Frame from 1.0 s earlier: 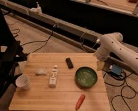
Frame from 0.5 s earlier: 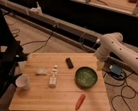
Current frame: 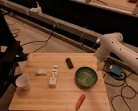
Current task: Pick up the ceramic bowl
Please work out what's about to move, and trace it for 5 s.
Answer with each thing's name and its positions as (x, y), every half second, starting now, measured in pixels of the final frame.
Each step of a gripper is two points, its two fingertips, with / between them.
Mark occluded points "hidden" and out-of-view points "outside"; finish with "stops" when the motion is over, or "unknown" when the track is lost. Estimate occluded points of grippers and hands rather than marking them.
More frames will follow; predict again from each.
green ceramic bowl: (86, 78) (86, 78) (86, 78) (86, 78) (86, 78) (86, 78) (86, 78) (86, 78) (86, 78) (85, 72) (84, 65)
robot's right gripper: (98, 71)/(95, 57) (98, 71)/(95, 58) (98, 71)/(95, 58) (97, 72)/(92, 59) (97, 83)/(87, 71) (96, 87)/(86, 75) (96, 88)/(86, 76) (96, 89)/(88, 78) (93, 87)/(90, 82) (92, 80)/(92, 80) (90, 72)/(90, 71)

